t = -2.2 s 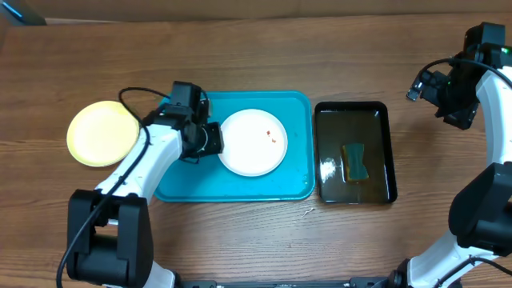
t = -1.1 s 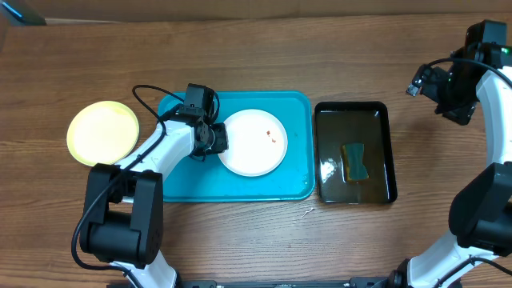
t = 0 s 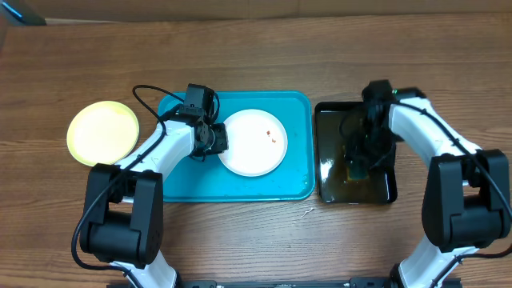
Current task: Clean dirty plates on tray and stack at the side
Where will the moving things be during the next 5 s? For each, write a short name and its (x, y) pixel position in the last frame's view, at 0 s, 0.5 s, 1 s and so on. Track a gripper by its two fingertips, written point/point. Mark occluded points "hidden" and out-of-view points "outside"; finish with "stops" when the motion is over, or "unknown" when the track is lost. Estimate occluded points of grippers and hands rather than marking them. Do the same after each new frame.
green and yellow sponge: (356, 163) (355, 165) (354, 166) (355, 169) (354, 170) (361, 166) (363, 160) (356, 158) (349, 155) (338, 132) hidden
robot's right gripper: (346, 166)/(368, 172) (348, 178)/(354, 180) (335, 147)/(361, 155) (336, 150)/(361, 158) (339, 163)/(358, 169) (353, 155)/(353, 155) (359, 152)/(359, 152) (354, 151)/(354, 151) (345, 149)/(345, 149) (300, 114)/(300, 114) (264, 117)/(265, 117)

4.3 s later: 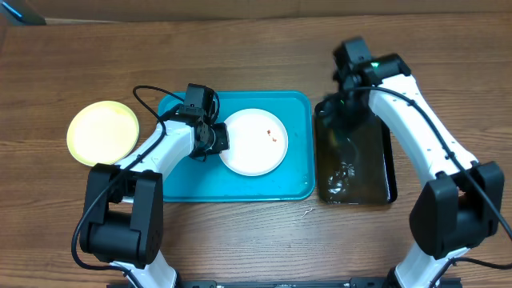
white plate: (254, 142) (254, 142) (254, 142) (254, 142) (253, 143) (253, 143) (254, 142) (253, 142) (253, 125) (269, 98) (328, 115)
green and yellow sponge: (338, 132) hidden hidden (272, 143) (253, 145) (279, 147) (346, 149) (359, 147) stops
robot's left gripper: (218, 145)/(218, 145) (218, 145)/(218, 145) (218, 145)/(218, 145) (218, 145)/(218, 145) (218, 146)/(218, 146) (218, 146)/(218, 145) (215, 146)/(221, 145) (218, 146)/(218, 146) (211, 124)/(211, 124) (232, 93)/(232, 93) (300, 105)/(300, 105)
robot's right gripper: (335, 124)/(335, 124) (262, 117)/(262, 117) (270, 116)/(270, 116) (271, 132)/(271, 132) (243, 150)/(243, 150) (285, 113)/(285, 113) (351, 137)/(355, 138) (350, 128)/(377, 131) (397, 88)/(434, 102) stops

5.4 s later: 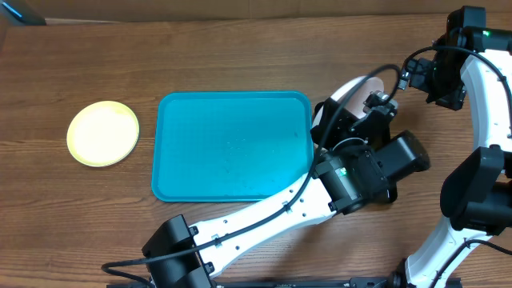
white plate: (348, 113) (328, 114) (309, 115) (188, 108) (97, 119) (91, 126) (102, 132) stops
robot's left gripper: (325, 102)/(325, 102) (323, 99)/(324, 99) (291, 107)/(291, 107) (142, 115)/(142, 115) (56, 147)/(57, 147) (62, 155)/(62, 153) (87, 149)/(107, 116) (115, 137)/(138, 108) stops
robot's right gripper: (398, 87)/(435, 101) (398, 87)/(435, 101) (398, 87)/(435, 101) (398, 87)/(435, 101) (398, 87)/(435, 101) (398, 87)/(435, 101) (398, 87)/(435, 101) (398, 87)/(435, 101) (397, 87)/(435, 101) (369, 66)/(415, 72) (452, 155)/outside

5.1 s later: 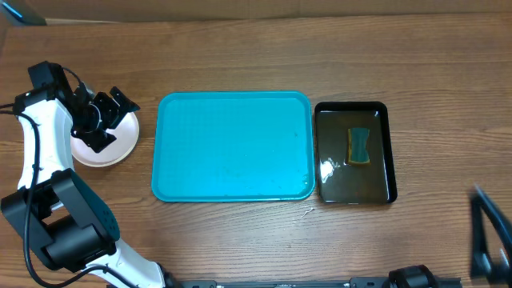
robot's right gripper: (471, 185)/outside outside (485, 263)/outside (449, 196)/outside (398, 162)/(450, 148) (375, 160)/(417, 151) (369, 164)/(408, 159) stops

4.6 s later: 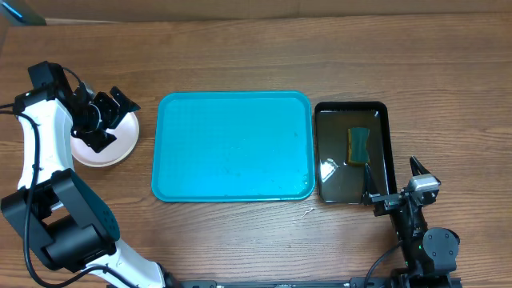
robot's left gripper: (116, 137)/(138, 108) (116, 137)/(138, 108) (127, 120)/(157, 96) (124, 105)/(163, 84) (101, 131)/(150, 117) (121, 165)/(166, 156) (89, 169)/(142, 179) (114, 159)/(158, 162) (137, 167)/(174, 161) (140, 171)/(183, 170) (140, 170)/(183, 170)

